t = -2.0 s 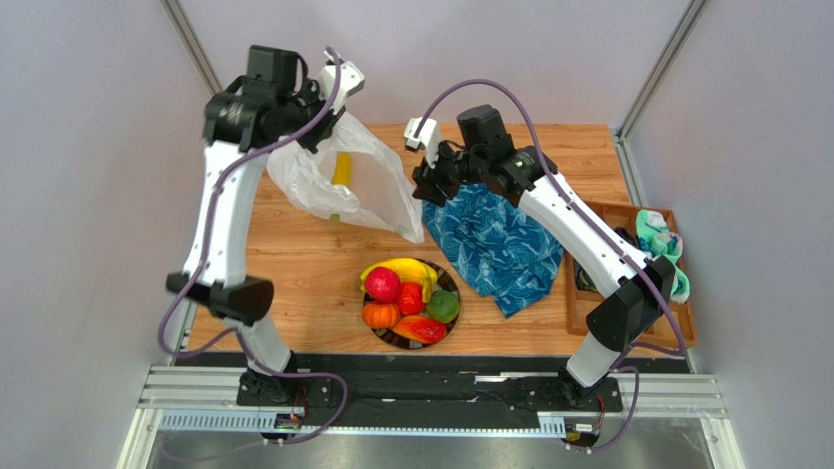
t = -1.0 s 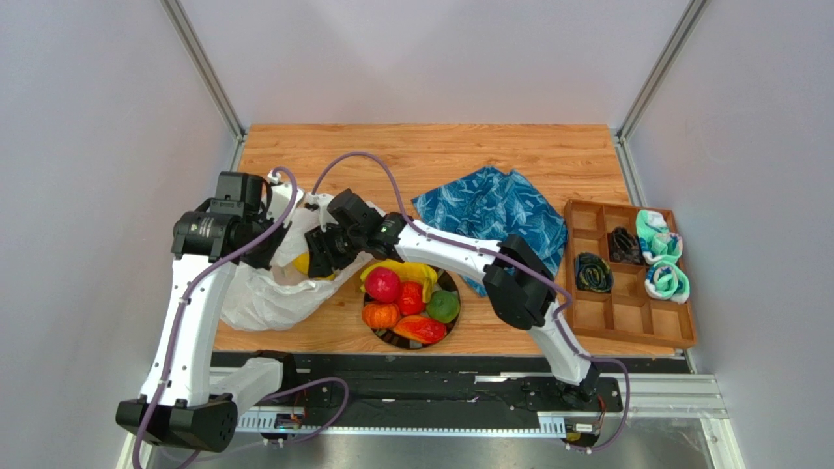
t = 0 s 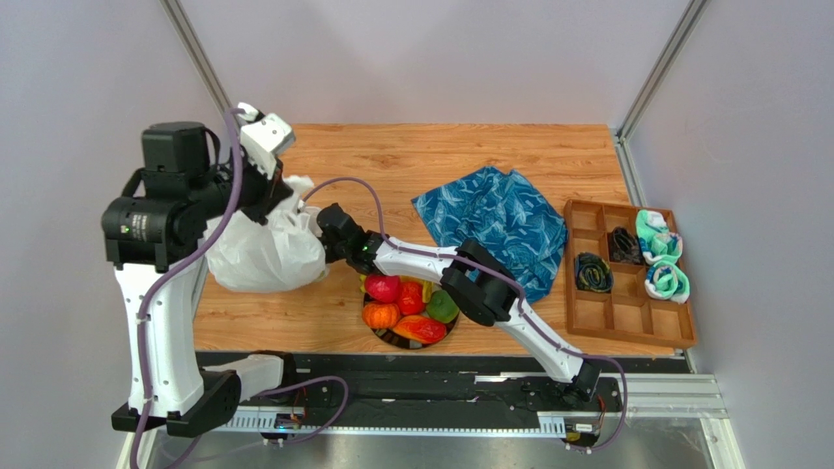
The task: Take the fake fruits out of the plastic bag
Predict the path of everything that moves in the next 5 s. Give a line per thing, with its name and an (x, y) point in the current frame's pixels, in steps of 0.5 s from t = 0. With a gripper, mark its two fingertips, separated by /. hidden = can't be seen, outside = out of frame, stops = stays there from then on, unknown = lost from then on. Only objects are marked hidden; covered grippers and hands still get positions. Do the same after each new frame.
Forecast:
white plastic bag: (266, 244) (276, 250) (266, 242) (281, 252) (311, 247) (313, 272) (313, 270) (312, 272) (309, 279) stops
robot's left gripper: (293, 189)/(293, 189) (311, 196)/(311, 196) (314, 190)/(314, 190) (291, 230)/(291, 230) (278, 284)/(278, 284) (272, 284)/(272, 284) (276, 284)/(276, 284) (279, 282)/(279, 282) (290, 294)/(290, 294) (297, 298)/(297, 298) (298, 297)/(298, 297)
robot's right gripper: (266, 285)/(281, 286) (265, 289)/(282, 290) (254, 291)/(271, 296) (289, 270)/(289, 270) (325, 217)/(325, 217) (320, 252)/(332, 250) (327, 239)/(333, 238) (337, 253)/(353, 249) (332, 260)/(354, 256) (327, 260)/(345, 257) (319, 262)/(336, 260)

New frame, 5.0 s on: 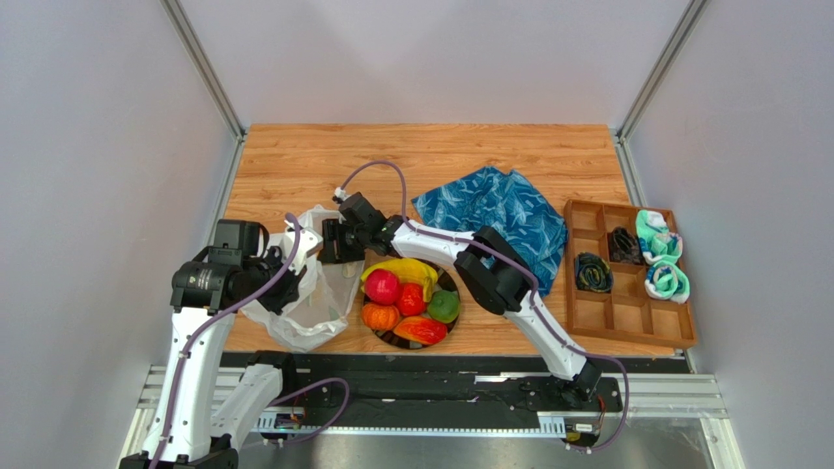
white plastic bag: (305, 283) (302, 278) (310, 267) (311, 266) (312, 266) (311, 266) (306, 269) (300, 273) (295, 277) (291, 274) (283, 259)
yellow oblong fake fruit: hidden hidden (328, 244) (329, 244) (333, 245) (333, 246) hidden hidden hidden hidden (301, 253)
robot's left gripper: (298, 297)/(298, 297) (297, 294)/(297, 294) (293, 285)/(293, 285) (295, 277)/(295, 277) (301, 286)/(301, 286) (301, 286)/(301, 286) (301, 288)/(301, 288) (302, 288)/(302, 288) (307, 285)/(307, 285) (306, 283)/(306, 283) (264, 243)/(300, 261)
robot's right gripper: (318, 263)/(335, 262) (317, 260)/(317, 260) (340, 235)/(340, 235) (333, 240)/(347, 237) (330, 244)/(349, 242) (323, 249)/(342, 250) (315, 247)/(329, 249) (312, 247)/(326, 251) (303, 259)/(307, 260) (323, 264)/(323, 264) (324, 264)/(324, 264)

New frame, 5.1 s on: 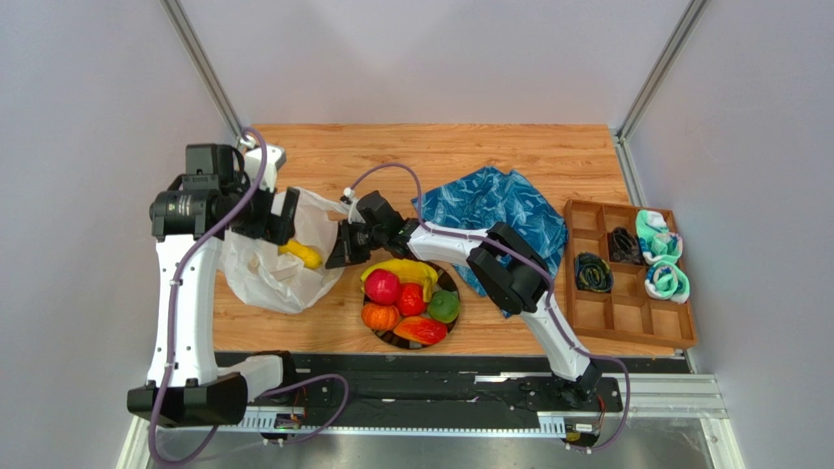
white plastic bag: (280, 254) (272, 270) (276, 277) (264, 298) (265, 290) (265, 281) (265, 272) (267, 244) (276, 253) (286, 243) (290, 249)
robot's left gripper: (255, 221)/(294, 233) (221, 165)/(268, 173) (233, 228)/(270, 220) (238, 262)/(272, 250) (273, 237)/(273, 237) (283, 226)/(283, 226) (299, 229)/(299, 229) (296, 195)/(296, 195) (303, 201)/(303, 201) (309, 209)/(309, 209) (322, 217)/(322, 217)
robot's right gripper: (327, 265)/(328, 265) (339, 268)/(339, 268) (333, 267)/(334, 267) (311, 269)/(319, 265) (315, 270)/(324, 266) (320, 264)/(332, 259) (321, 263)/(333, 258) (329, 256)/(340, 252) (332, 250)/(343, 245) (327, 259)/(333, 254) (316, 254)/(324, 240)

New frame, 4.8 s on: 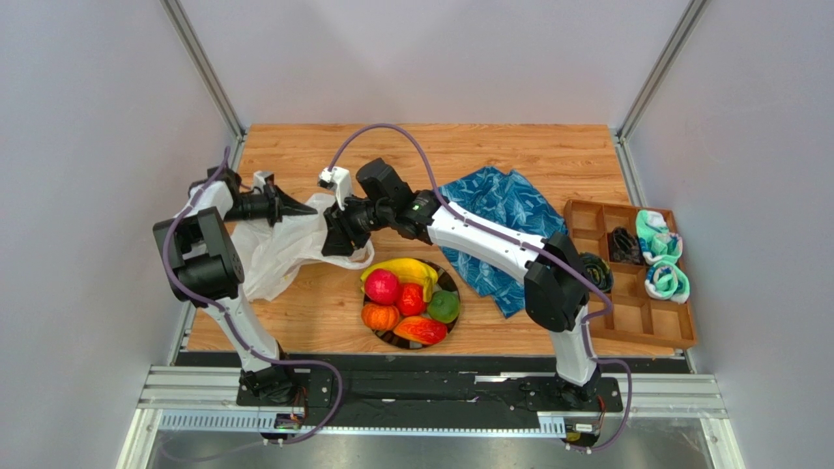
white plastic bag: (289, 245) (292, 258) (284, 266) (276, 272) (274, 285) (270, 287) (265, 286) (258, 284) (259, 286) (259, 284) (263, 272)
yellow oblong fake fruit: hidden (345, 264) (330, 267) hidden (322, 272) (317, 271) (308, 267) hidden (301, 275) (299, 268) (302, 251)
robot's left gripper: (317, 211)/(317, 211) (314, 195)/(314, 195) (294, 207)/(294, 207) (297, 217)/(297, 217) (300, 235)/(300, 235) (304, 241)/(304, 241) (297, 248)/(297, 248) (290, 247)/(290, 247) (298, 255)/(298, 255) (296, 252)/(296, 252) (302, 233)/(302, 233)
robot's right gripper: (322, 254)/(329, 245) (315, 261)/(321, 239) (330, 240)/(337, 221) (317, 310)/(320, 300) (316, 266)/(336, 253) (313, 273)/(334, 262) (300, 275)/(325, 266) (286, 275)/(309, 270) (298, 278)/(315, 274) (296, 274)/(318, 268) (292, 258)/(307, 258)

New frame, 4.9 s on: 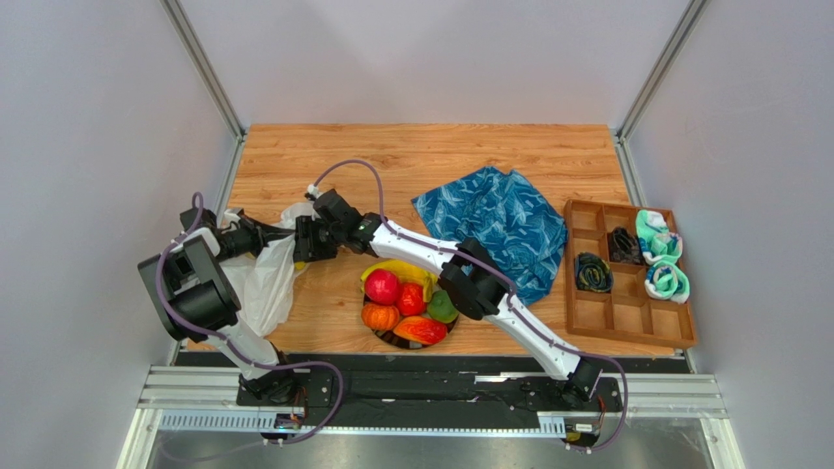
white plastic bag: (263, 272) (263, 270) (261, 273) (276, 265) (300, 250) (296, 256) (290, 260) (299, 272) (305, 276) stops
yellow oblong fake fruit: (302, 251) (301, 246) hidden hidden (373, 231) (384, 227) (381, 227) (379, 228) (379, 228) (377, 224) (388, 202)
robot's left gripper: (301, 233)/(301, 233) (299, 226)/(299, 226) (297, 235)/(297, 235) (307, 227)/(307, 227) (313, 217)/(313, 217) (289, 210)/(289, 210) (267, 211)/(266, 208) (277, 248)/(273, 216) (283, 249)/(276, 218) (282, 249)/(275, 218) (278, 240)/(269, 209)
robot's right gripper: (292, 258)/(306, 258) (289, 250)/(309, 250) (291, 257)/(309, 256) (315, 237)/(315, 237) (358, 213)/(366, 212) (357, 212)/(375, 207) (381, 203)/(402, 183) (384, 235)/(403, 213) (372, 233)/(391, 217) (380, 235)/(388, 230) (395, 207)/(404, 201)

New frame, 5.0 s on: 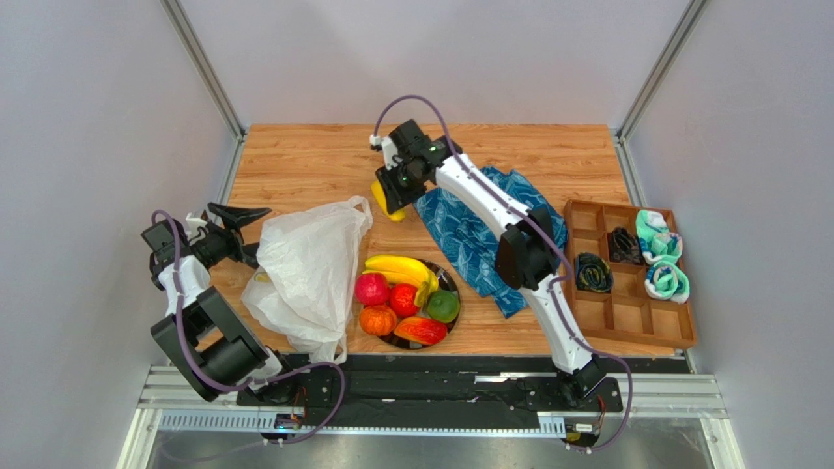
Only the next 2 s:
yellow oblong fake fruit: (387, 201) (402, 233) (395, 255) (394, 268) (399, 268)
robot's left gripper: (278, 240)/(269, 210) (277, 238)/(267, 207) (281, 244)/(271, 212) (281, 244)/(270, 212) (251, 218)/(251, 188)
robot's right gripper: (393, 211)/(402, 205) (416, 244)/(421, 234) (408, 269)/(409, 257) (401, 289)/(409, 260) (422, 220)/(447, 196)

